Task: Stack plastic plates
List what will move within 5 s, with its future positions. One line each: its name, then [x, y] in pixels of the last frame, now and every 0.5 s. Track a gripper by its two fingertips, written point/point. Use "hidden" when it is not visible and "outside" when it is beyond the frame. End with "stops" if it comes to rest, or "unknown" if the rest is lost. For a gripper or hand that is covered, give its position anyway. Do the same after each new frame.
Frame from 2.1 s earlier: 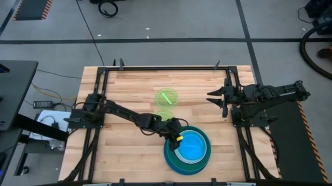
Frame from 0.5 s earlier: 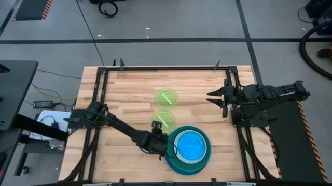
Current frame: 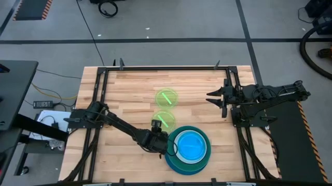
translucent green plate: [164, 121] [163, 122] [168, 122] [183, 133] [193, 141] [192, 143] stops
robot's left gripper: [161, 131]/[160, 135] [159, 135]/[159, 135] [165, 134]/[165, 135] [183, 145]/[183, 146] [186, 157]/[186, 157] [185, 154]/[183, 157] [180, 144]/[178, 149] [177, 136]/[176, 138] [175, 130]/[174, 131] [172, 123]/[171, 124] [170, 120]/[169, 122]

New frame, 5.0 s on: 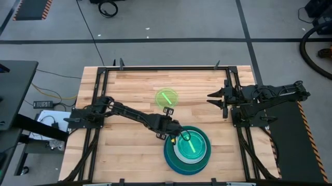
translucent green plate: [167, 98] [167, 98] [167, 98] [167, 98] [166, 99] [168, 103] [179, 126] [188, 142] [192, 145] stops
robot's left gripper: [170, 120]/[169, 122] [169, 114]/[169, 116] [168, 106]/[168, 111] [167, 107]/[167, 111] [166, 109]/[166, 110] [167, 113]/[167, 113] [171, 132]/[171, 132] [178, 150]/[178, 150] [181, 152]/[180, 153] [182, 146]/[180, 152] [168, 129]/[167, 133]

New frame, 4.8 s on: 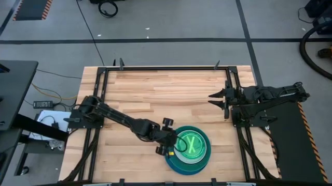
robot's left gripper: [174, 135]/[173, 140] [160, 121]/[160, 123] [139, 108]/[140, 109] [133, 108]/[133, 109] [129, 112]/[129, 114] stops
robot's right gripper: [208, 101]/[208, 97] [211, 104]/[210, 100] [215, 106]/[214, 101] [211, 106]/[211, 102] stops

